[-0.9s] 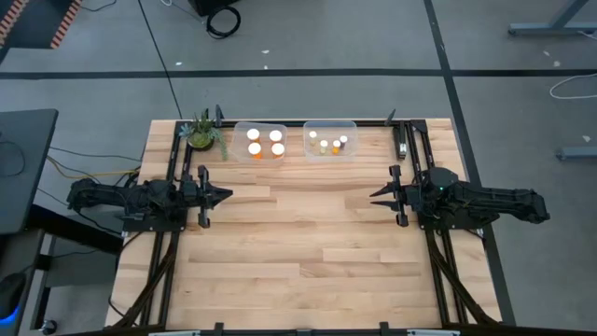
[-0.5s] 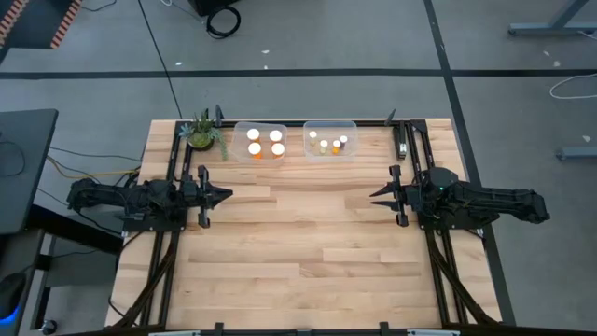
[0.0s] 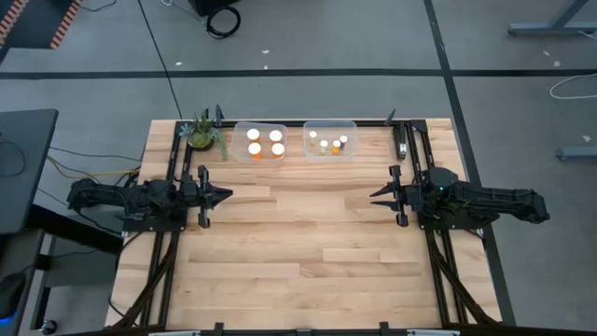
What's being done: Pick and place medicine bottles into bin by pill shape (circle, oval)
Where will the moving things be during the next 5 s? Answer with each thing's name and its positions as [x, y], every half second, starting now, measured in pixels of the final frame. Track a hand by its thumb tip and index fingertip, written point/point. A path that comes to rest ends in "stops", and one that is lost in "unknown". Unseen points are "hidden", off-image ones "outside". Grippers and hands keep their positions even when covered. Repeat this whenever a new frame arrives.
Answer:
human hand: outside outside outside outside outside [0, 329]/[6, 310] [0, 303]/[3, 282] [0, 297]/[5, 276] stops

